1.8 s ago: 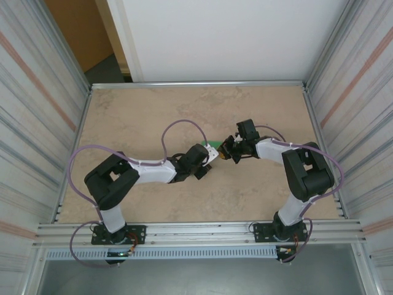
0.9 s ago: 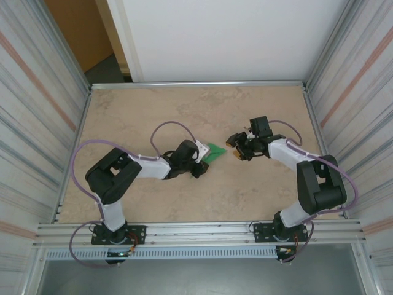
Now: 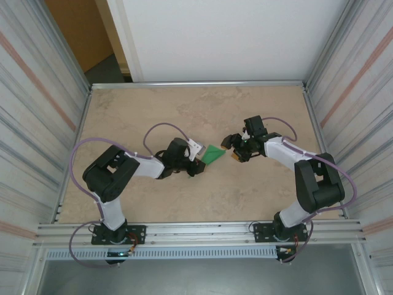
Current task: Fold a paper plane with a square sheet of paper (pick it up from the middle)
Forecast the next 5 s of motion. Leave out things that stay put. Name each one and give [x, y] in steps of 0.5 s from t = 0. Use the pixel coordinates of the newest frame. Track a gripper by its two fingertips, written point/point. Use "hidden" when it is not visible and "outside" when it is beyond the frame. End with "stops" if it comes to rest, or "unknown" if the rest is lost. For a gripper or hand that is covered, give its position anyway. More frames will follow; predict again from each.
robot's left gripper: [204, 164]/[206, 166] [205, 165]/[207, 166] [206, 165]/[208, 167] [207, 167]/[208, 168] [207, 167]/[210, 169] [206, 167]/[210, 169] [203, 164]/[209, 166] [198, 169]/[204, 172] [198, 173]/[202, 175] stops
robot's right gripper: [222, 147]/[231, 155] [219, 149]/[229, 152] [214, 159]/[226, 163] stops

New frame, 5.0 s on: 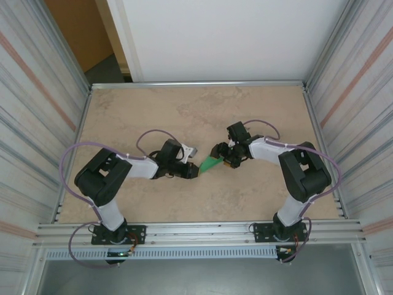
robot's left gripper: [198, 173]/[200, 173] [199, 174]/[200, 174] [199, 174]/[200, 174] [200, 175]/[200, 175] [200, 175]/[200, 175] [200, 175]/[200, 175] [200, 175]/[201, 175] [196, 175]/[199, 174] [194, 178]/[196, 177] [194, 179]/[195, 179] [193, 172]/[195, 172]
robot's right gripper: [213, 157]/[224, 163] [216, 151]/[227, 156] [204, 158]/[209, 160] [203, 158]/[207, 159] [205, 159]/[208, 160] stops

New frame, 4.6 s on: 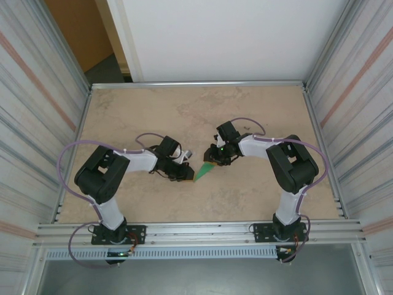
robot's left gripper: [193, 180]/[195, 180] [196, 171]/[197, 171] [204, 173]/[204, 173] [202, 173]/[202, 173] [202, 173]/[202, 173] [204, 171]/[204, 171] stops
robot's right gripper: [205, 160]/[210, 162] [206, 160]/[210, 162] [206, 160]/[209, 161] [206, 159]/[210, 161] [209, 157]/[213, 159] [210, 159]/[214, 160] [210, 159]/[214, 161] [212, 158]/[216, 159] [220, 155]/[222, 156] [230, 145]/[231, 146] [213, 159]/[213, 159]

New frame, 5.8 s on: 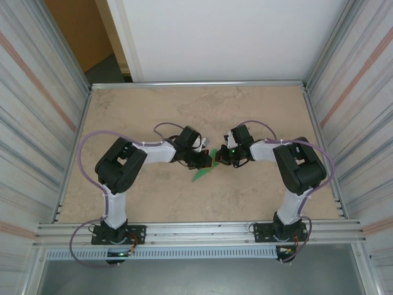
robot's left gripper: [212, 167]/[212, 167] [212, 169]/[212, 169] [204, 176]/[204, 176] [200, 179]/[200, 179] [197, 181]/[197, 181] [194, 183]/[194, 183] [192, 183]/[192, 183] [173, 162]/[181, 159] [161, 165]/[177, 160] [164, 167]/[179, 162] [164, 168]/[180, 163]
robot's right gripper: [215, 160]/[215, 160] [215, 160]/[215, 160] [214, 160]/[214, 160] [214, 160]/[214, 160] [213, 160]/[213, 160] [213, 160]/[213, 160] [212, 160]/[212, 160] [209, 148]/[221, 150] [205, 155]/[219, 159] [210, 160]/[220, 163] [210, 162]/[215, 164]

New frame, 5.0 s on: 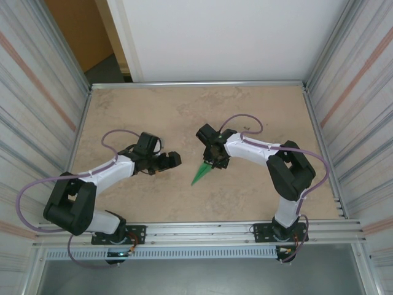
green folded paper plane: [209, 163] [204, 163] [199, 164] [199, 163] [201, 162] [201, 161] [199, 160] [199, 162] [200, 163] stops
robot's left gripper: [164, 168]/[180, 163] [161, 166]/[177, 160] [163, 164]/[176, 157] [182, 169]/[191, 164] [193, 165]/[196, 164] [190, 162]/[190, 162] [187, 165]/[188, 164] [183, 165]/[188, 163] [193, 170]/[199, 168] [197, 175]/[202, 173] [200, 175]/[208, 173]
robot's right gripper: [210, 162]/[215, 164] [209, 154]/[209, 154] [204, 159]/[204, 159] [208, 159]/[208, 159] [208, 160]/[208, 160] [212, 159]/[212, 159] [212, 159]/[212, 159] [212, 160]/[212, 160] [210, 162]/[210, 162] stops

